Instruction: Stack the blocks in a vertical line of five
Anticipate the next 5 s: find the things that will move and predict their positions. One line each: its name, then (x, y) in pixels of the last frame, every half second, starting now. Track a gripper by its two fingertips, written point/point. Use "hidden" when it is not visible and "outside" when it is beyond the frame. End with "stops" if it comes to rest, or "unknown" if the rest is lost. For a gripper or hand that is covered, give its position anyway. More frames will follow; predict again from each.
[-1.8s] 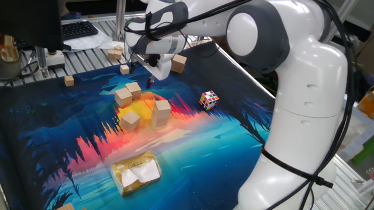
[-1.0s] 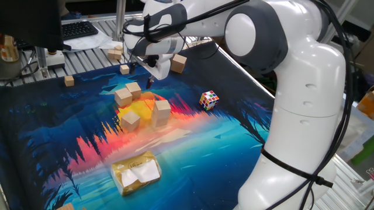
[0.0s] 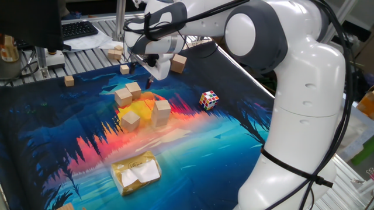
gripper: (146, 87)/(132, 74) (144, 88)/(132, 75) (142, 90)/(130, 76) (140, 89)/(128, 75) (139, 90)/(128, 76) (139, 91)/(127, 77) (138, 92)/(127, 79) (138, 93)/(126, 80) (138, 95)/(127, 82) stops

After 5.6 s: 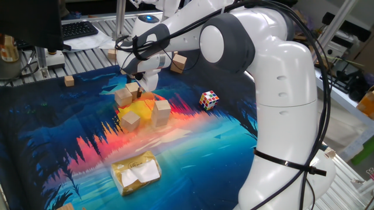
wooden cube block: (133, 91) (133, 91) (133, 91) (136, 88) (138, 86) (140, 84) (144, 82) (149, 80) (153, 79) (159, 79) (164, 81)
gripper: (139, 97)/(128, 84) (139, 97)/(128, 84) (137, 95)/(130, 86) (140, 91)/(132, 85) (143, 88)/(134, 83) (147, 85)/(136, 81) (151, 83)/(139, 80) (155, 80)/(143, 79) (160, 77)/(148, 78) (165, 77)/(154, 79) (170, 79)/(158, 82)

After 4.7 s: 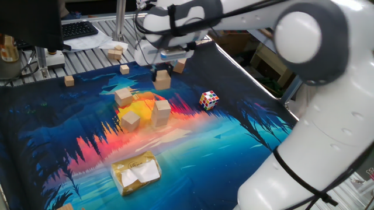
wooden cube block: (162, 80) (165, 82) (165, 85) (165, 90) (165, 95) (164, 98) stops
gripper: (167, 78)/(156, 80) (170, 79)/(158, 82) (170, 82)/(159, 85) (170, 85)/(159, 88) (170, 93)/(159, 96) (169, 95)/(158, 98) stops

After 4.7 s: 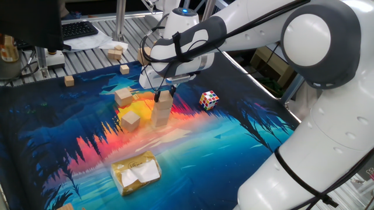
gripper: (169, 98)/(158, 101) (169, 98)/(158, 101) (169, 98)/(158, 101) (173, 97)/(154, 102) (172, 95)/(152, 100) (169, 88)/(148, 93) (167, 85)/(146, 87) (163, 82)/(140, 81) (155, 79)/(132, 78) (151, 79)/(129, 78) (144, 79)/(123, 81)

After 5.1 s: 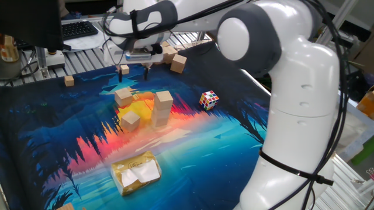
gripper: (143, 79)/(122, 81) (141, 80)/(120, 83) (138, 82)/(118, 86) (136, 84)/(116, 88) (135, 85)/(116, 90) (135, 88)/(115, 93) (134, 90)/(115, 95) (134, 93)/(115, 98) stops

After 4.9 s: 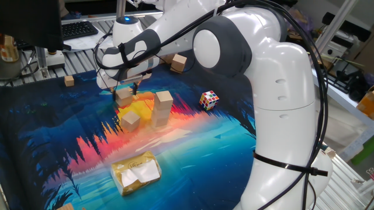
wooden cube block: (123, 97) (124, 97) (124, 97) (125, 96) (130, 91) (136, 85) (147, 79) (153, 77) (158, 78) (160, 80) (162, 82)
gripper: (134, 94)/(115, 100) (134, 94)/(115, 100) (134, 94)/(115, 100) (130, 95)/(120, 98) (135, 91)/(124, 94) (143, 81)/(132, 84) (151, 77)/(140, 80) (159, 75)/(148, 78) (163, 75)/(152, 79) (166, 78)/(155, 81) (169, 82)/(157, 85)

